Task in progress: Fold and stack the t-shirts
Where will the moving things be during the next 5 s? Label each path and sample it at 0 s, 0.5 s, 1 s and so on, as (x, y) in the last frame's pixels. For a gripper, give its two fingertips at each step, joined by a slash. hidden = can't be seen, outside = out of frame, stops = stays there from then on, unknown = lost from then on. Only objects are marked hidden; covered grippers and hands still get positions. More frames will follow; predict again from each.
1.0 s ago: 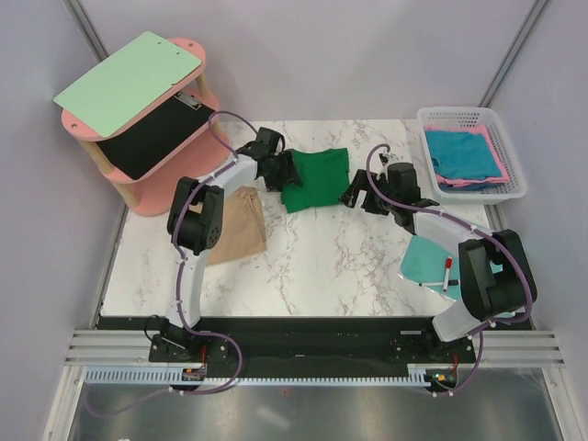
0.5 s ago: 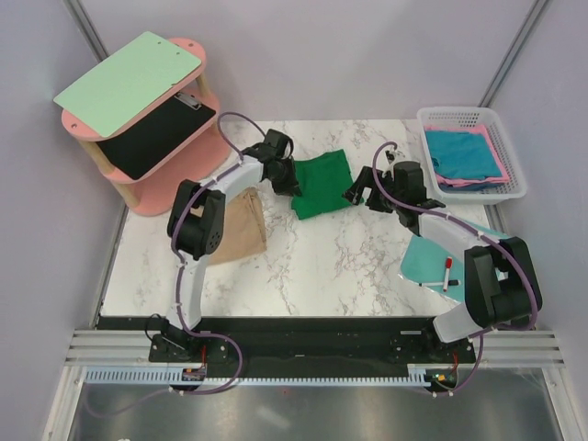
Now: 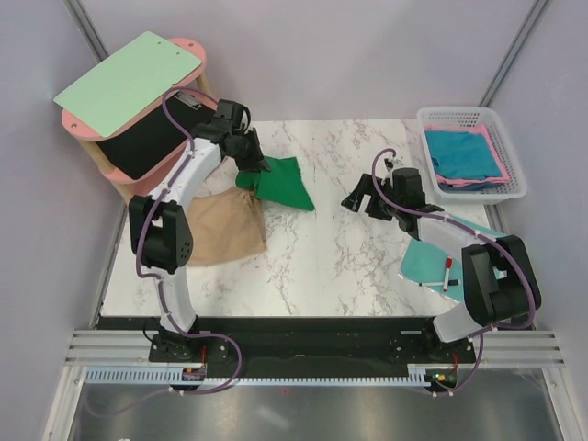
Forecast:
green t-shirt: (278, 183) (254, 196) (240, 210) (228, 219) (216, 224) (204, 234) (201, 239) (200, 240) (198, 240) (170, 249) (155, 255)
tan t-shirt: (225, 227) (221, 228) (220, 230) (214, 235) (206, 239) (193, 246) (190, 250) (189, 250) (189, 250) (163, 258) (150, 263)
robot's left gripper: (270, 170)/(270, 170) (243, 181)/(243, 181) (221, 217)/(221, 217) (201, 222)/(201, 222) (184, 223)/(184, 223) (169, 241)/(170, 241) (149, 229)/(181, 214) (230, 226)/(230, 226) (245, 242)/(245, 242) (211, 251)/(211, 251) (187, 256)/(187, 256)
robot's right gripper: (343, 203)/(365, 209) (342, 207)/(363, 213) (340, 211)/(361, 217) (339, 215)/(359, 221) (338, 216)/(358, 223) (333, 218)/(353, 224) stops

